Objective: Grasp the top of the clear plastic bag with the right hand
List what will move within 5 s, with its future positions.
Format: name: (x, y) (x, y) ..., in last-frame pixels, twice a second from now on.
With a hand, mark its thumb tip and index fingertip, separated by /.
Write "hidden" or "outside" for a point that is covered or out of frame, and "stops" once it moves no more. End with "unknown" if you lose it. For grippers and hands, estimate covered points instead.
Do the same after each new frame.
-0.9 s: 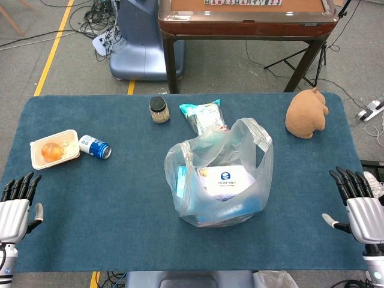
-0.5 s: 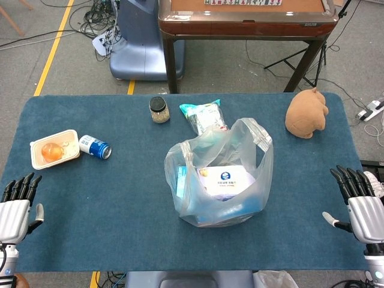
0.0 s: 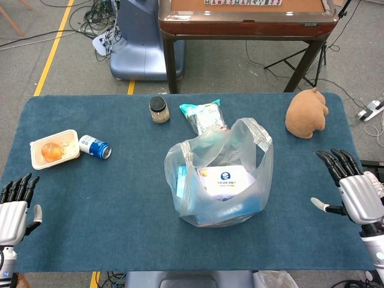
clear plastic bag with groceries: (219, 175) (219, 175) (217, 177) (218, 181) (218, 185) (219, 190) (219, 194) (216, 194) (213, 192) (212, 190) (213, 188)
left robot hand: (37, 206)/(38, 177) (35, 206)/(36, 178) (31, 208)/(31, 179) (30, 209)/(30, 179) (29, 210)/(28, 180) (29, 210)/(28, 180) (30, 211)/(30, 181) (29, 211)/(28, 182) (28, 212)/(27, 182) (27, 213)/(27, 182) (25, 214)/(24, 184)
right robot hand: (312, 199)/(317, 152) (284, 191)/(278, 143) (256, 194)/(241, 146) (240, 204)/(220, 158) (231, 215)/(210, 172) (239, 225)/(215, 185) (239, 231)/(212, 194) (217, 233)/(187, 195) (204, 226)/(169, 188) (199, 210)/(169, 184) (193, 184)/(183, 181)

